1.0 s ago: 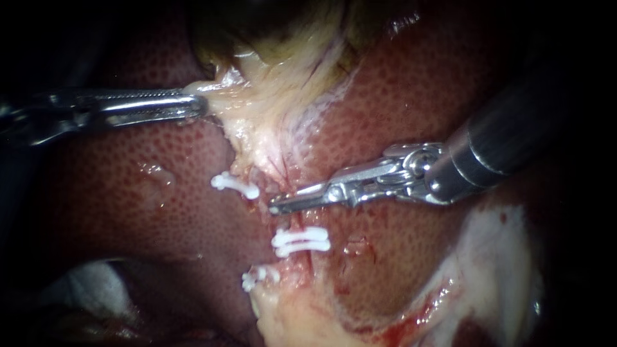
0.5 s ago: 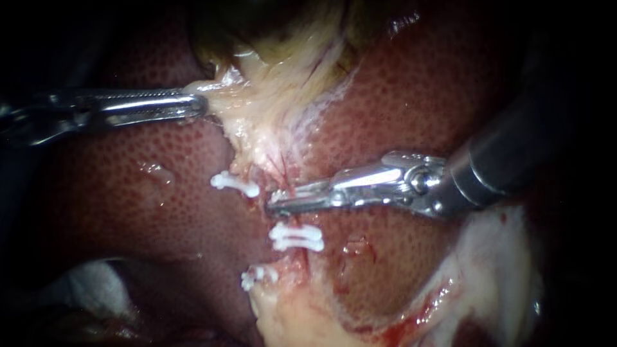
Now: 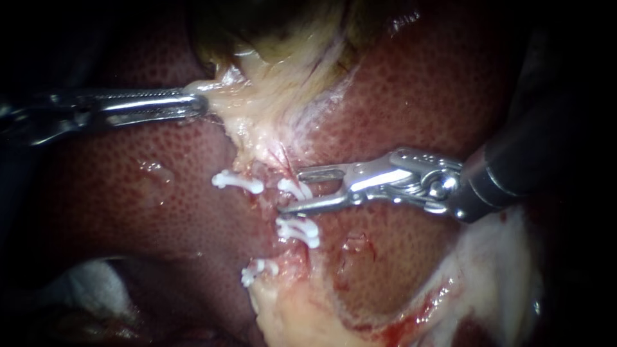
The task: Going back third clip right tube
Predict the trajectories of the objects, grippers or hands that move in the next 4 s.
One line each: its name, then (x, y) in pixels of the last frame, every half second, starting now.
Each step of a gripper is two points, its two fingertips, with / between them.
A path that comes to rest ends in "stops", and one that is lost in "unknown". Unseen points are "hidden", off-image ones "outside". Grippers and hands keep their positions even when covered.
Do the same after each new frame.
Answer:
white surgical clip: (292, 191) (288, 200) (285, 200) (285, 200) (285, 199) (285, 199) (292, 199) (299, 199) (306, 200)
gallbladder with pale fatty neck: (277, 63) (277, 63) (277, 63) (277, 63) (277, 63) (277, 63) (280, 65) (284, 67) (287, 69)
left gripper: (206, 100)/(205, 110) (206, 101)/(205, 111) (206, 102)/(205, 112) (205, 102)/(204, 112) (205, 102)/(204, 112) (204, 102)/(203, 112) (217, 110)/(216, 120) (234, 119)/(232, 129) (247, 126)/(245, 137)
right gripper: (297, 174)/(279, 210) (310, 175)/(302, 214) (297, 183)/(291, 223) (305, 176)/(299, 214) (319, 165)/(313, 201) (334, 154)/(326, 189) (346, 156)/(341, 196) (358, 162)/(357, 208) (368, 167)/(369, 218)

